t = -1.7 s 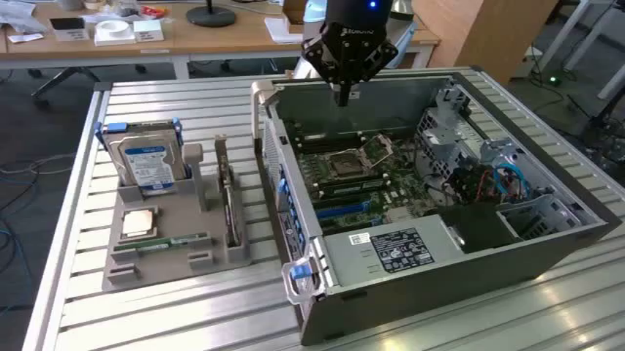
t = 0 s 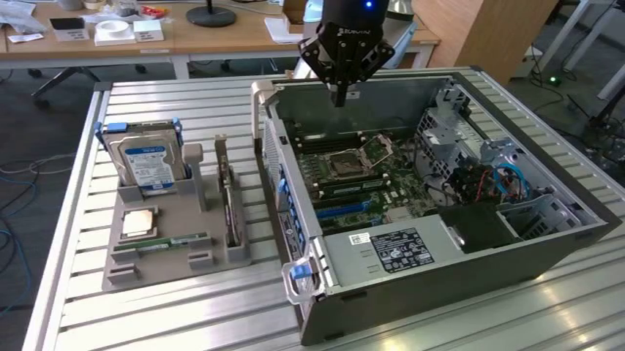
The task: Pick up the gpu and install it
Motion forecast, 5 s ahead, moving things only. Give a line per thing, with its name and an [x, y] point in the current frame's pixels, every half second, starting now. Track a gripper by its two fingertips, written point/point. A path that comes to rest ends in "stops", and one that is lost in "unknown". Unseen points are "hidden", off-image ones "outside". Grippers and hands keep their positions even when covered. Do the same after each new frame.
black two-finger gripper: [337, 105]/[342, 105] [335, 106]/[340, 106] [334, 106]/[339, 106] [333, 106]/[337, 106] [331, 106]/[336, 106] [329, 107]/[334, 107] [328, 107]/[332, 107] [326, 107]/[331, 107] [324, 107]/[329, 107] [321, 108]/[326, 108] [317, 108]/[322, 108]

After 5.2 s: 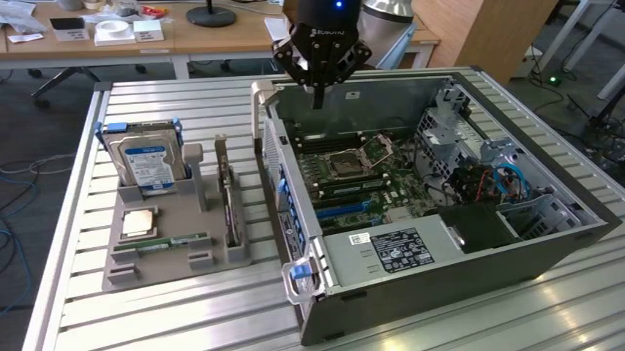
black two-finger gripper: [315, 108]/[320, 108] [311, 108]/[316, 108] [307, 109]/[312, 109] [303, 109]/[307, 109] [297, 110]/[302, 110] [291, 110]/[296, 110] [287, 110]/[291, 110] [280, 111]/[285, 111] [276, 112]/[281, 112] [272, 112]/[277, 112] [268, 112]/[272, 112]

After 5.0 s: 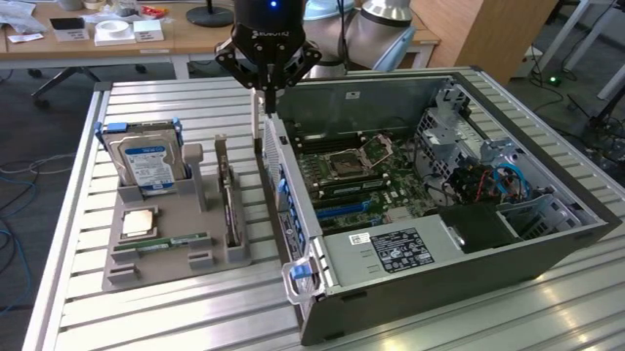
black two-finger gripper: [268, 112]/[272, 112] [262, 113]/[267, 113] [259, 113]/[264, 113] [255, 113]/[260, 113] [250, 114]/[256, 114] [245, 115]/[251, 115] [240, 115]/[246, 115] [235, 116]/[241, 116] [230, 117]/[235, 117] [224, 118]/[230, 118] [219, 118]/[225, 118]

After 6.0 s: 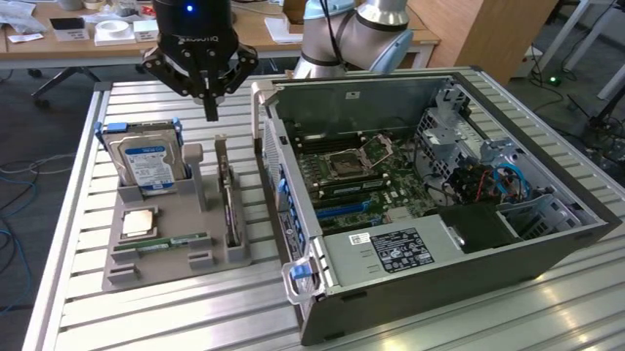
black two-finger gripper: [209, 120]/[215, 120] [208, 120]/[214, 120] [207, 121]/[213, 121] [206, 122]/[212, 122] [206, 127]/[213, 127] [207, 130]/[213, 130] [207, 134]/[213, 134] stops

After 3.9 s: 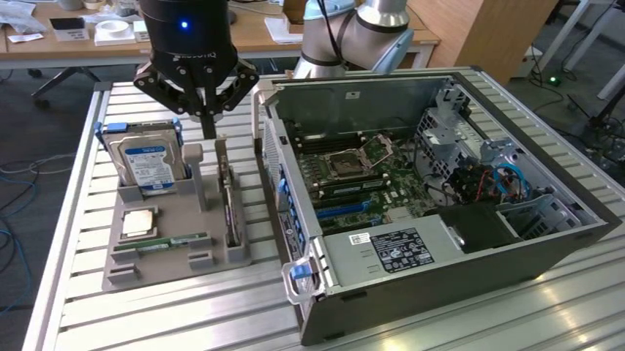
black two-finger gripper: [207, 137]/[213, 137] [207, 137]/[213, 137] [207, 137]/[213, 137] [207, 137]/[213, 137] [207, 137]/[213, 137] [200, 138]/[220, 137] [193, 140]/[227, 137] [193, 144]/[227, 141] [194, 148]/[228, 145] [195, 151]/[228, 148] [196, 154]/[229, 151]

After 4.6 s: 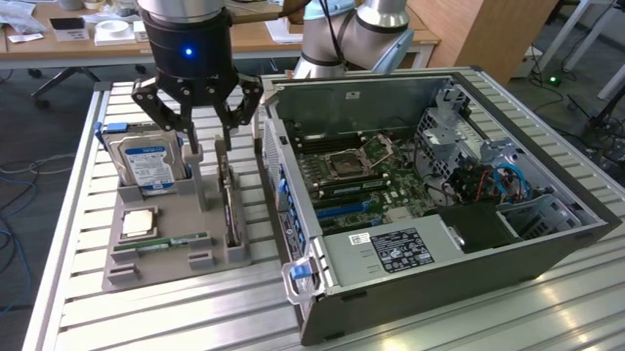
black two-finger gripper: [195, 152]/[228, 149] [196, 155]/[229, 152] [197, 157]/[229, 154] [197, 159]/[229, 156] [198, 163]/[230, 160] [198, 167]/[230, 164] [199, 167]/[230, 164] [199, 169]/[231, 166] [200, 172]/[231, 169] stops

